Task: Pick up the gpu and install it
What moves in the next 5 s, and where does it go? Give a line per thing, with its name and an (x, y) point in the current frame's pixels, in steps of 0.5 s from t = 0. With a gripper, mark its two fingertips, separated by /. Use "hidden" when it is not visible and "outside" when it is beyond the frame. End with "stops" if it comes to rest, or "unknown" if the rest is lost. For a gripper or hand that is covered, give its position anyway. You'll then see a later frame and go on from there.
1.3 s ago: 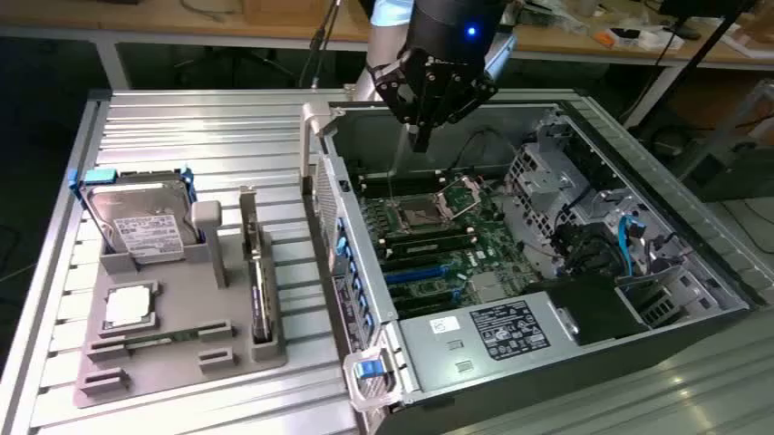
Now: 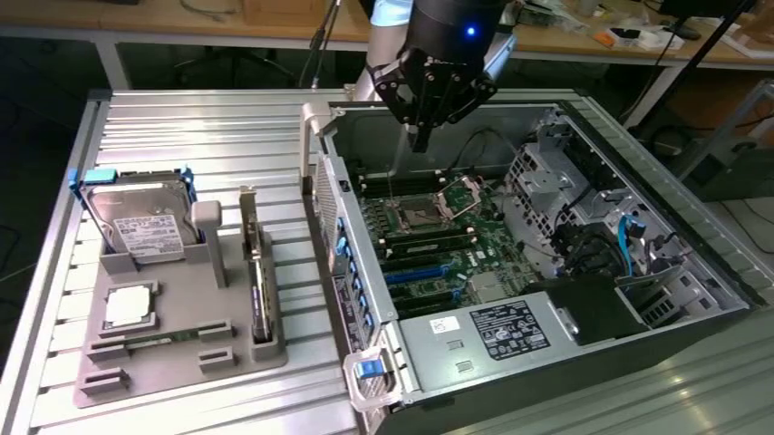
gripper: (417, 145)/(416, 145) (416, 145)/(415, 145) (414, 146)/(414, 146) (412, 146)/(412, 146) (408, 146)/(407, 146) (402, 146)/(402, 146) (399, 146)/(398, 146) (395, 147)/(394, 147) (391, 147)/(390, 147) (386, 147)/(385, 147) (382, 147)/(381, 147)

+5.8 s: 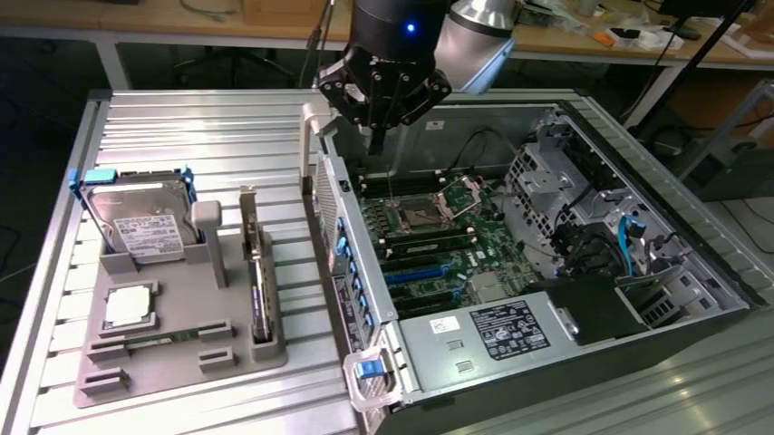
gripper: (374, 148)/(373, 148) (370, 148)/(370, 148) (367, 148)/(366, 148) (366, 148)/(366, 148) (366, 148)/(366, 148) (365, 148)/(364, 148) (360, 148)/(360, 148) (356, 149)/(355, 149) (350, 149)/(350, 149) (345, 149)/(344, 149) (339, 150)/(338, 150)

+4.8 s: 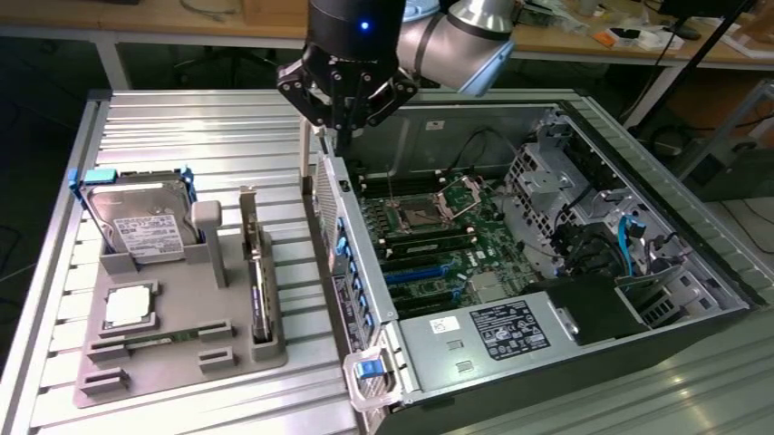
gripper: (341, 149)/(341, 149) (335, 150)/(334, 150) (329, 150)/(328, 150) (322, 151)/(322, 151) (314, 151)/(314, 151) (307, 152)/(306, 152) (300, 153)/(299, 153) (293, 154)/(293, 154) (287, 154)/(286, 154) (280, 155)/(279, 155) (274, 156)/(273, 156)

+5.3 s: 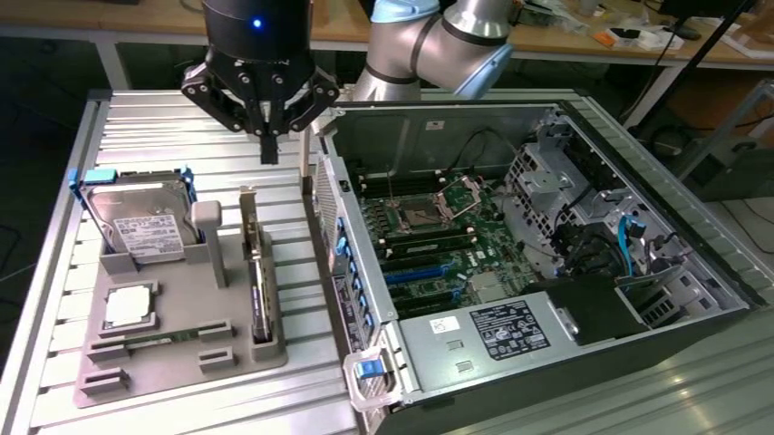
gripper: (270, 156)/(269, 156) (263, 157)/(263, 157) (257, 158)/(257, 158) (251, 160)/(250, 160) (245, 161)/(244, 161) (238, 162)/(238, 162) stops

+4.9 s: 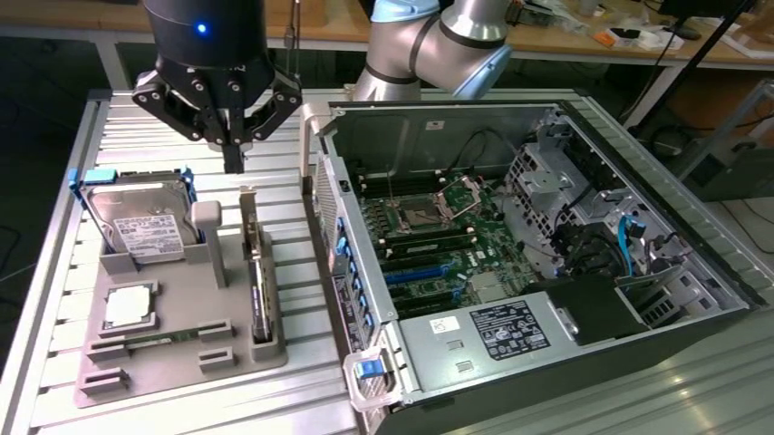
gripper: (235, 165)/(235, 165) (235, 166)/(235, 166) (236, 167)/(235, 167) (236, 173)/(235, 173) (236, 175)/(235, 175) (236, 177)/(235, 177) (236, 181)/(236, 181) (237, 185)/(236, 185) (237, 189)/(236, 189) (237, 194)/(237, 194) (238, 199)/(237, 199)

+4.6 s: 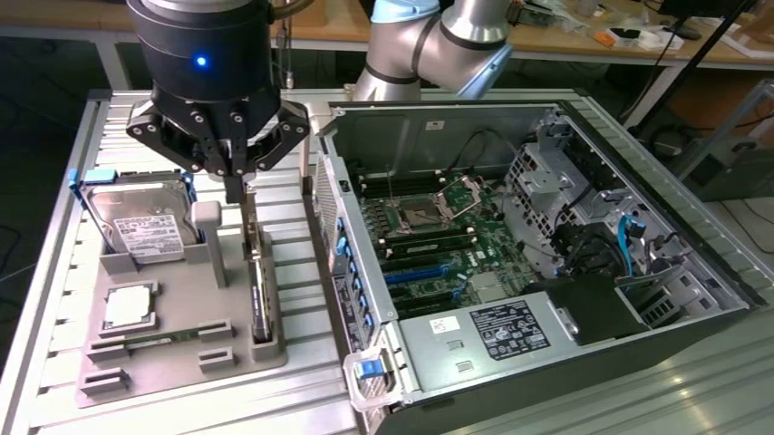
gripper: (238, 195)/(237, 195) (238, 200)/(237, 200) (238, 206)/(238, 206) (240, 228)/(239, 228) (241, 237)/(240, 237) (241, 237)/(240, 237) (241, 237)/(240, 237) (249, 237)/(232, 238) (261, 235)/(219, 238) (268, 234)/(212, 238) (268, 236)/(213, 239)

